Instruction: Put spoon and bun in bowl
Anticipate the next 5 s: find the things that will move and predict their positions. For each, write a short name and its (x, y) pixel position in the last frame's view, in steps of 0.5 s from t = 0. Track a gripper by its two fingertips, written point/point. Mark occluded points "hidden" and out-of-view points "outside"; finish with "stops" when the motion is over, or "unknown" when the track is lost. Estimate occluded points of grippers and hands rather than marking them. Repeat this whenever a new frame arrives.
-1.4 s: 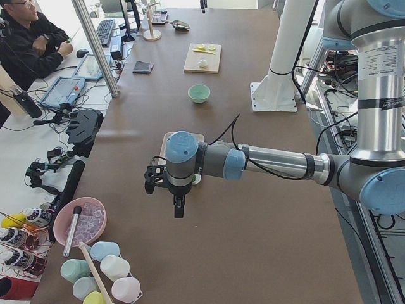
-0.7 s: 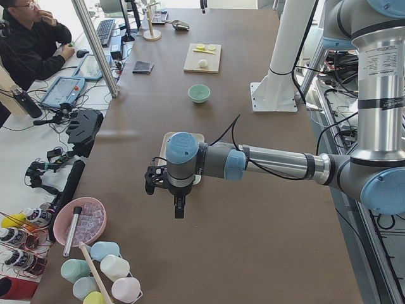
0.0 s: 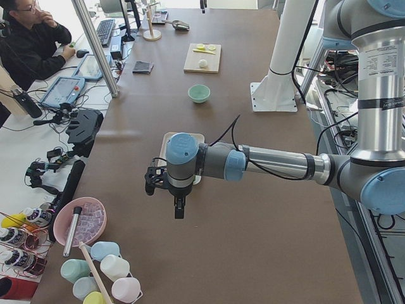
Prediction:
white spoon: hidden hidden hidden (182, 145) (182, 145) (182, 145) (182, 144) (181, 138) (180, 133) (180, 125) (181, 100)
left gripper: (179, 219)/(179, 215) (173, 201)/(174, 197) (167, 183)/(169, 180) (162, 165)/(164, 162) (165, 157)/(168, 155) (169, 150)/(171, 147) (172, 143)/(175, 140) (172, 139)/(175, 136) (173, 135)/(175, 132) (173, 128)/(175, 125) (178, 103)/(180, 100)
right gripper: (204, 13)/(204, 11) (201, 13)/(201, 11) (199, 12)/(199, 10) (197, 11)/(197, 10) (196, 14)/(196, 12) (195, 17)/(195, 15) (193, 19)/(193, 18) (192, 22)/(192, 20) (191, 25)/(191, 23) (190, 29)/(190, 27) (189, 42)/(189, 40)

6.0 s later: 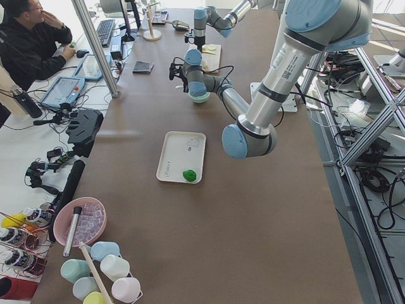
white spoon: (185, 89) (187, 89) (189, 89) (191, 89) (192, 90) (193, 91) (193, 92) hidden hidden hidden (193, 92)
white bun: (202, 63) hidden hidden hidden hidden hidden (201, 70) (201, 80) hidden hidden hidden
left gripper: (185, 92)/(186, 89) (187, 92)/(188, 89) (189, 92)/(190, 89) (188, 94)/(190, 90) (179, 101)/(181, 97) (170, 108)/(171, 104) (161, 117)/(162, 113) (153, 127)/(154, 123) (150, 131)/(151, 126) (152, 136)/(152, 132) (154, 144)/(154, 139)
right gripper: (199, 55)/(199, 53) (201, 54)/(201, 52) (202, 53)/(202, 51) (203, 54)/(203, 52) (202, 59)/(202, 57) (201, 65)/(201, 62) (200, 72)/(200, 69) (201, 81)/(201, 79) (202, 85)/(202, 83) (200, 74)/(200, 72) (197, 56)/(197, 54)

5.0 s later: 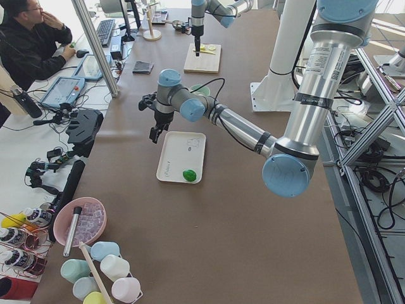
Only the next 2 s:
left gripper: (154, 143)/(154, 139) (154, 163)/(155, 159) (158, 182)/(158, 178) (168, 198)/(168, 194) (178, 214)/(178, 210)
right gripper: (197, 56)/(197, 54) (195, 33)/(195, 32) (196, 16)/(196, 15) (202, 11)/(202, 9) (208, 5)/(208, 3)

